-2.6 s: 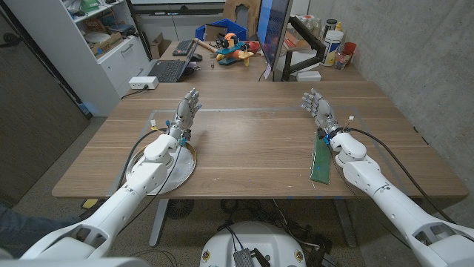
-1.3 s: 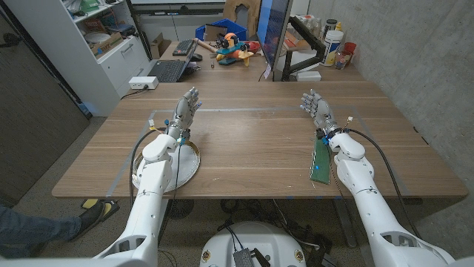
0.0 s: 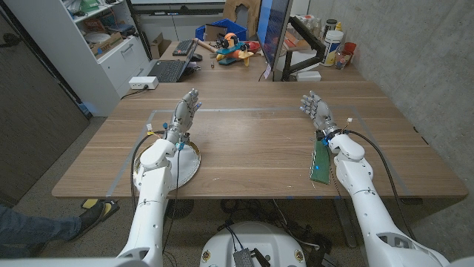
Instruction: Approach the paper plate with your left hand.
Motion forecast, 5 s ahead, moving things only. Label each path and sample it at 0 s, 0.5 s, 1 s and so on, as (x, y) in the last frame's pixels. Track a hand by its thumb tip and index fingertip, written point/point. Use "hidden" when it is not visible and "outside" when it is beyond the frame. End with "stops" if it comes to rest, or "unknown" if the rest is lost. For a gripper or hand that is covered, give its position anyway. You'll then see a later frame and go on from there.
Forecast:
left hand: (201, 104)/(194, 89) (198, 104)/(192, 90) (196, 104)/(190, 90) (196, 104)/(191, 90) (196, 103)/(193, 90) (196, 103)/(194, 90) (194, 105)/(194, 91) (190, 107)/(191, 94) (187, 109)/(188, 96) (184, 109)/(184, 98) (182, 107)/(181, 101)

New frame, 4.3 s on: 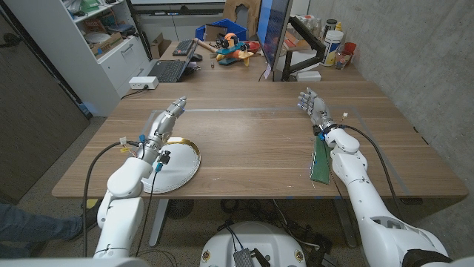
left hand: (184, 110)/(186, 97) (183, 107)/(182, 100) (181, 108)/(178, 103) (180, 111)/(177, 106) (180, 114)/(175, 109) (179, 117)/(174, 112) (179, 120)/(173, 115) (178, 124)/(171, 119) (179, 129)/(170, 122) (179, 134)/(170, 125) (180, 140)/(169, 128)

